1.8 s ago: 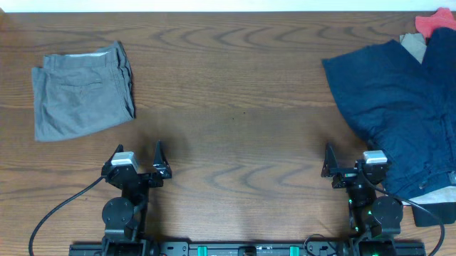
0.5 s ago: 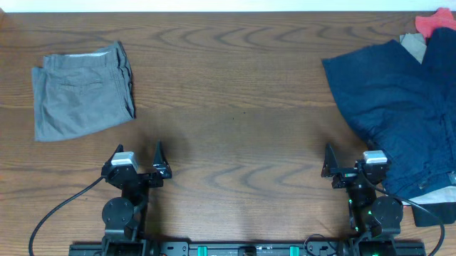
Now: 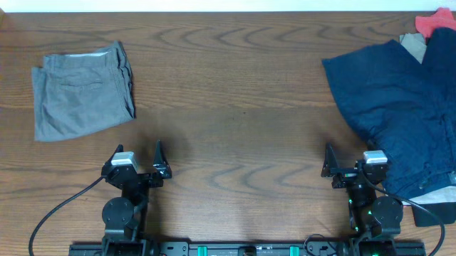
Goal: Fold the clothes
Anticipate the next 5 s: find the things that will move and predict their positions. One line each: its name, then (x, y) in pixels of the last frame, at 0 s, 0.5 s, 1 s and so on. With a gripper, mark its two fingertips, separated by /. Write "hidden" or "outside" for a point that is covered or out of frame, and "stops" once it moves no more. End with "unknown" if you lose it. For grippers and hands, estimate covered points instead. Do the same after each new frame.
navy blue shorts: (405, 112) (405, 112) (405, 112) (405, 112) (405, 112) (406, 111) (406, 110) (394, 102) (383, 94) (380, 92) (379, 92)
robot's left gripper: (123, 145)/(159, 143) (125, 149)/(161, 146) (120, 135)/(158, 131) (122, 134)/(160, 129) (122, 134)/(160, 130) (123, 134)/(160, 130) (122, 132)/(160, 128) (122, 127)/(160, 123) (142, 123)/(176, 117) (149, 135)/(180, 125) (149, 139)/(180, 129)
robot's right gripper: (328, 144)/(367, 141) (327, 147)/(366, 145) (326, 133)/(363, 131) (322, 93)/(355, 88) (322, 82)/(345, 79) (334, 80)/(334, 80) (328, 47)/(328, 47) (267, 46)/(304, 39) (316, 111)/(351, 108) (309, 148)/(341, 146) (328, 158)/(328, 158)

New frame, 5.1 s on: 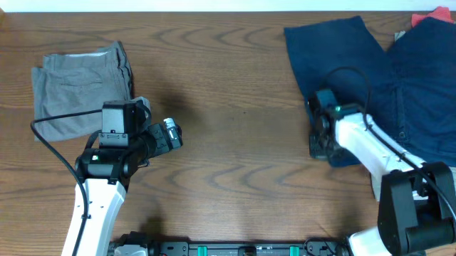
navy blue shorts: (379, 92) (340, 97) (317, 100) (317, 102) (309, 101) (268, 98) (244, 96) (244, 96) (241, 96) (233, 97) (228, 98)
robot's left gripper: (149, 139)/(180, 129) (149, 139)/(180, 129) (151, 141)/(182, 131) (195, 149)/(224, 141) (233, 157)/(243, 153) (176, 97)/(179, 95) (151, 135)/(180, 118) (209, 170)/(235, 157) (221, 177)/(226, 174) (161, 168)/(179, 154) (172, 185)/(191, 165)
robot's right gripper: (329, 152)/(329, 152) (278, 111)/(278, 111) (226, 135)/(259, 125) (289, 115)/(327, 116) (309, 116)/(348, 120) (321, 119)/(360, 125) (323, 114)/(361, 123) (333, 112)/(370, 125) (333, 114)/(370, 127) (325, 120)/(361, 135) (302, 151)/(331, 172)

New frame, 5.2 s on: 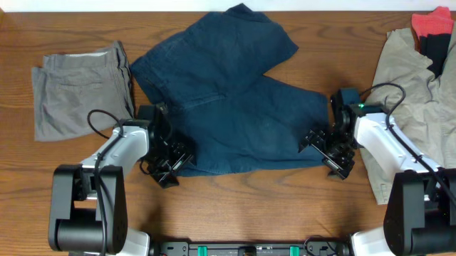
navy blue shorts: (228, 98) (227, 99) (224, 98) (230, 101) (235, 103) (228, 97) (225, 94) (226, 98) (230, 100) (240, 102) (244, 107)
robot's left gripper: (179, 180)/(194, 163) (181, 172)/(182, 172) (174, 170)/(174, 170) (186, 191)/(187, 191) (185, 156)/(185, 156) (156, 125)/(156, 124) (143, 122)/(159, 96) (151, 147)/(171, 123) (150, 144)/(171, 122) (161, 132)/(182, 113) (175, 141)/(176, 140)
robot's right gripper: (301, 151)/(327, 175) (310, 158)/(325, 178) (319, 160)/(319, 160) (354, 133)/(354, 133) (349, 76)/(349, 76) (292, 41)/(292, 41) (263, 53)/(287, 52) (275, 86)/(284, 85) (308, 103)/(312, 104) (305, 92)/(320, 92) (277, 94)/(279, 94)

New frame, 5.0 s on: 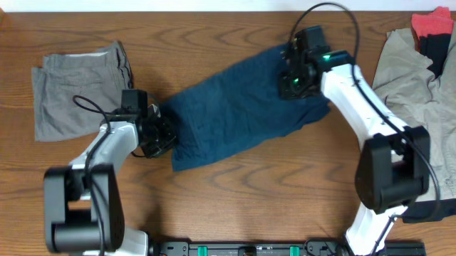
navy blue shorts: (244, 107) (233, 116) (223, 124) (231, 122) (250, 123) (254, 128) (256, 129) (256, 128) (255, 123) (255, 121) (247, 121)
robot's left gripper: (176, 141)/(177, 140) (166, 112)/(167, 112) (171, 108)/(171, 108) (175, 106)/(176, 106) (246, 102)/(247, 102) (249, 101)/(270, 95) (208, 84)/(231, 80) (203, 119)/(225, 114) (203, 150)/(227, 146) (197, 96)/(228, 98) (217, 120)/(230, 121)
robot's right gripper: (280, 92)/(283, 92) (218, 143)/(218, 143) (236, 133)/(240, 132) (285, 128)/(289, 127) (285, 130)/(289, 129) (299, 135)/(306, 134) (276, 102)/(283, 101) (259, 160)/(266, 159) (285, 145)/(297, 145) (294, 132)/(308, 132) (295, 134)/(309, 133)

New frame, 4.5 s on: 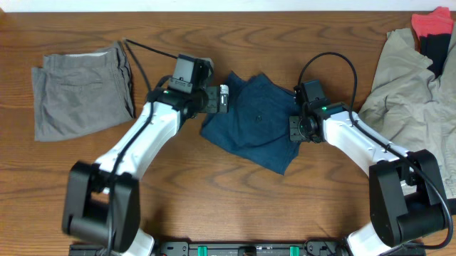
navy blue shorts: (255, 121) (246, 121) (197, 98) (159, 93) (121, 88) (90, 85) stops
robot's left gripper: (198, 97)/(228, 99) (220, 121)/(228, 122) (158, 92)/(159, 92) (77, 76)/(78, 76) (29, 99)/(65, 83) (119, 80)/(153, 75) (148, 143)/(183, 140) (133, 139)/(172, 139) (126, 143)/(167, 145) stops
robot's right gripper: (294, 132)/(308, 132) (295, 134)/(309, 133) (303, 132)/(318, 132) (307, 127)/(323, 127) (308, 129)/(324, 129) (294, 118)/(319, 118) (314, 127)/(350, 133) (323, 137)/(362, 138) (325, 165)/(364, 167) (331, 164)/(371, 165) (338, 142)/(380, 141)

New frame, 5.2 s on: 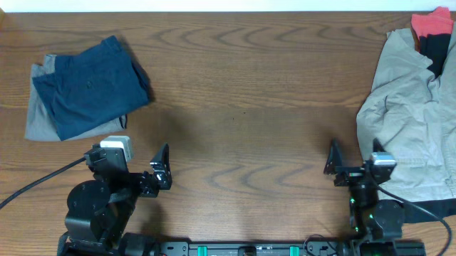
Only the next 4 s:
robot's left gripper: (127, 143)/(167, 145) (127, 143)/(167, 145) (127, 143)/(167, 145) (121, 152)/(161, 152) (117, 149)/(154, 145) (122, 146)/(158, 143) stops

